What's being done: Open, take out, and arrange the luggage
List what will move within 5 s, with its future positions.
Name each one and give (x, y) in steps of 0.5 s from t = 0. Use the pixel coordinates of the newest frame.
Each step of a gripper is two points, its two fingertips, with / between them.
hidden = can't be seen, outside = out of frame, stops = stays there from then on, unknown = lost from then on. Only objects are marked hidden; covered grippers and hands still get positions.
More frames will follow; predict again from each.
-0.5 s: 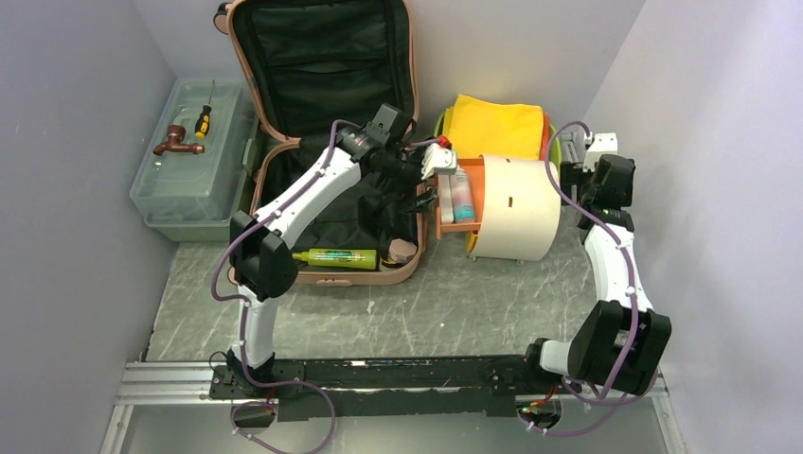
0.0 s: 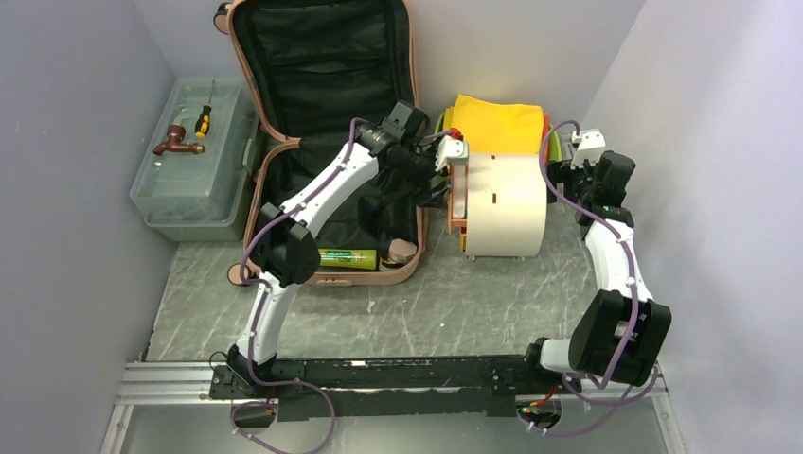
cream rounded drawer cabinet: (504, 206) (506, 206) (509, 207) (511, 208) (513, 208) (515, 209) (517, 209) (519, 210) (521, 211) stops
orange drawer: (474, 194) (477, 195) (481, 196) (484, 197) (487, 198) (490, 199) (493, 200) (496, 201) (499, 202) (503, 203) (506, 204)
yellow drawer: (482, 217) (484, 217) (486, 217) (488, 218) (490, 218) (492, 218) (494, 219) (497, 219) stops
left gripper: (439, 202)/(448, 188) (442, 204)/(451, 189) (445, 205)/(454, 190) (449, 207)/(457, 191) (452, 209)/(460, 192) (455, 211)/(463, 193) (458, 212)/(466, 194) (461, 214)/(469, 195) (464, 216)/(472, 196) (467, 218)/(475, 197) (471, 219)/(479, 198)
right gripper: (552, 198)/(552, 166) (552, 200)/(552, 167) (551, 201)/(551, 169) (550, 203)/(550, 171) (550, 205)/(550, 172) (549, 206)/(549, 174) (549, 208)/(549, 176) (548, 210)/(548, 177) stops

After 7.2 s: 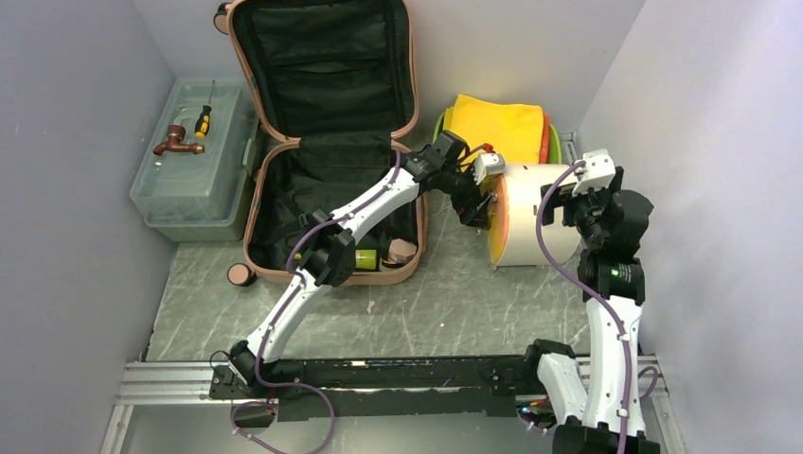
yellow drawer: (512, 221) (508, 219) (508, 219) (508, 219) (508, 219) (508, 219) (508, 219) (508, 219) (506, 216) (488, 214) (476, 212)
left gripper: (484, 227)/(492, 202) (456, 203)/(463, 176) (416, 199)/(435, 190) (447, 202)/(460, 197) (464, 208)/(474, 205) (475, 214)/(483, 210) (478, 217)/(486, 212) (478, 216)/(486, 211) (475, 215)/(481, 210) (452, 212)/(460, 208) (422, 205)/(435, 202)
right gripper: (545, 222)/(545, 189) (541, 233)/(540, 203) (541, 232)/(540, 203) (542, 229)/(538, 201) (539, 229)/(535, 201) (535, 227)/(529, 200) (530, 225)/(524, 198) stops

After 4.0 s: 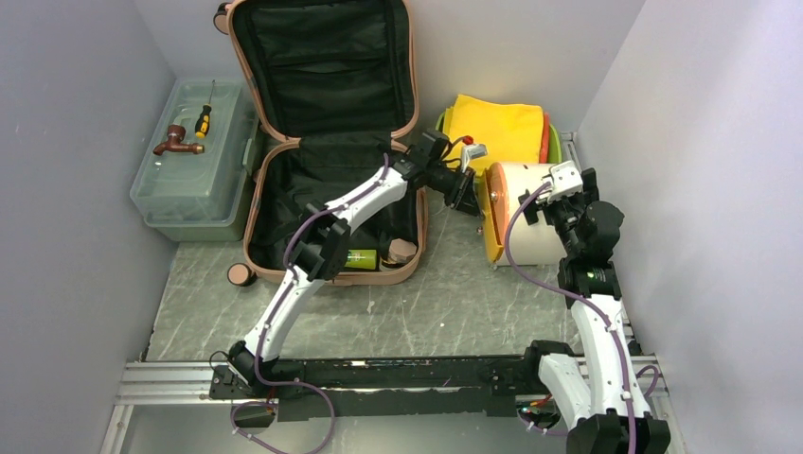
yellow drawer: (506, 216) (487, 213) (476, 212) (476, 212) (475, 211) (474, 209) (474, 209) (474, 207) (474, 206) (477, 205) (481, 204)
pink round compact: (401, 250) (401, 250) (401, 250) (401, 250) (401, 250) hidden (400, 250) (395, 240) (386, 222) (419, 206) (456, 190)
left gripper: (474, 214)/(481, 209) (450, 212)/(458, 208) (419, 204)/(433, 200) (383, 201)/(406, 190) (370, 227)/(393, 205) (382, 253)/(405, 235) (393, 257)/(416, 239) (390, 243)/(413, 224) (380, 226)/(402, 206) (411, 214)/(432, 197) (446, 202)/(465, 190)
right gripper: (529, 223)/(523, 196) (529, 222)/(522, 195) (528, 222)/(521, 194) (527, 222)/(518, 192) (529, 233)/(514, 201) (533, 249)/(510, 218) (538, 249)/(511, 218) (540, 247)/(511, 217) (540, 246)/(511, 216) (545, 251)/(517, 218) (551, 256)/(524, 221)

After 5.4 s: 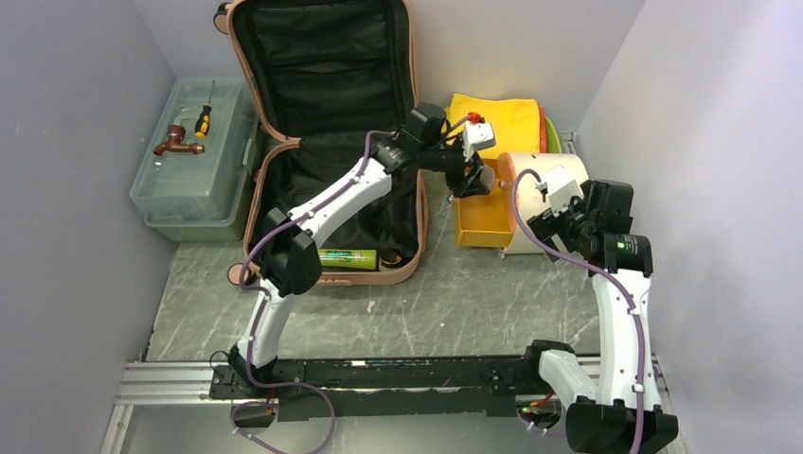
pink round compact: (482, 179) (483, 210) (477, 220) (477, 221) stops
left gripper: (470, 194)/(488, 184) (473, 224)/(492, 211) (469, 224)/(492, 207) (452, 179)/(472, 168) (429, 164)/(448, 155) (424, 169)/(443, 159) (420, 174)/(438, 163) (415, 179)/(434, 167) (410, 183)/(429, 171) (405, 188)/(424, 175) (401, 193)/(419, 179)

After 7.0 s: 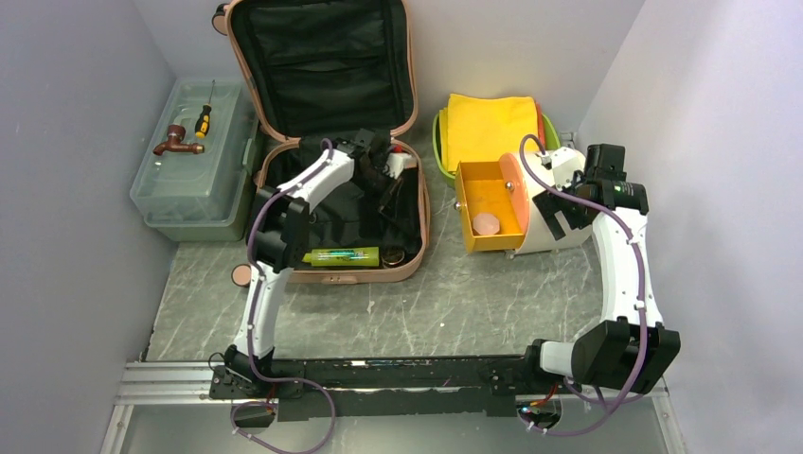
yellow-green bottle: (340, 257) (340, 257) (340, 257) (340, 257) (340, 260) (340, 263) (339, 260) (336, 252) (334, 245) (331, 237) (328, 229)
left gripper: (381, 212)/(400, 196) (368, 198)/(385, 187) (320, 205)/(338, 190) (304, 219)/(325, 205) (319, 252)/(344, 237) (335, 268)/(354, 255) (346, 268)/(359, 255) (353, 267)/(370, 254) (360, 265)/(380, 254) (367, 264)/(391, 254) (375, 263)/(401, 254)
right gripper: (558, 238)/(534, 199) (561, 238)/(536, 199) (565, 243)/(536, 208) (569, 235)/(538, 201) (570, 232)/(538, 199) (568, 233)/(535, 200) (564, 236)/(530, 203) (558, 235)/(525, 204) (552, 235)/(520, 204) (547, 234)/(515, 205) (541, 234)/(511, 205)

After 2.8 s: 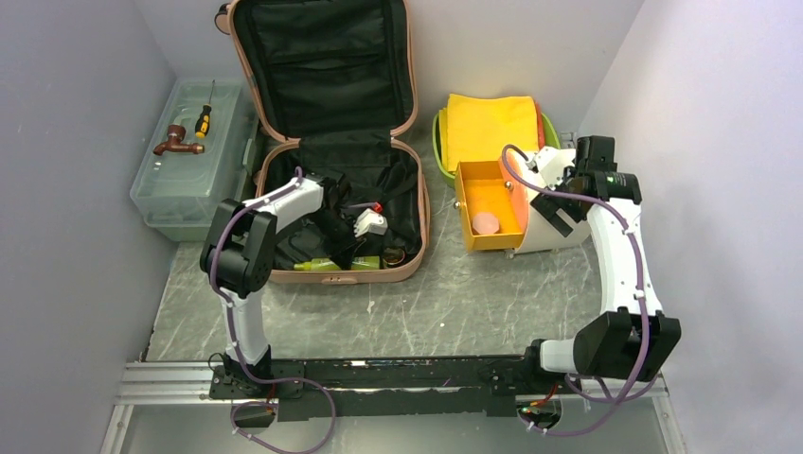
yellow-green bottle: (340, 263) (337, 256) (335, 248) (332, 240) (329, 232) (327, 225) stops
small gold-lidded jar: (393, 257) hidden hidden hidden hidden hidden hidden hidden hidden (369, 257) (364, 258)
left gripper: (343, 268)/(355, 255) (350, 267)/(365, 254) (357, 266)/(376, 254) (364, 265)/(386, 254) (372, 264)/(397, 254) (379, 262)/(407, 253) (377, 255)/(405, 246) (373, 246)/(401, 237) (370, 237)/(396, 228) (371, 240)/(397, 232) (378, 258)/(403, 250)
right gripper: (566, 236)/(532, 203) (560, 235)/(527, 204) (555, 235)/(522, 204) (549, 234)/(517, 205) (544, 234)/(513, 205) (538, 233)/(508, 206) (537, 234)/(506, 207) (536, 234)/(506, 208) stops

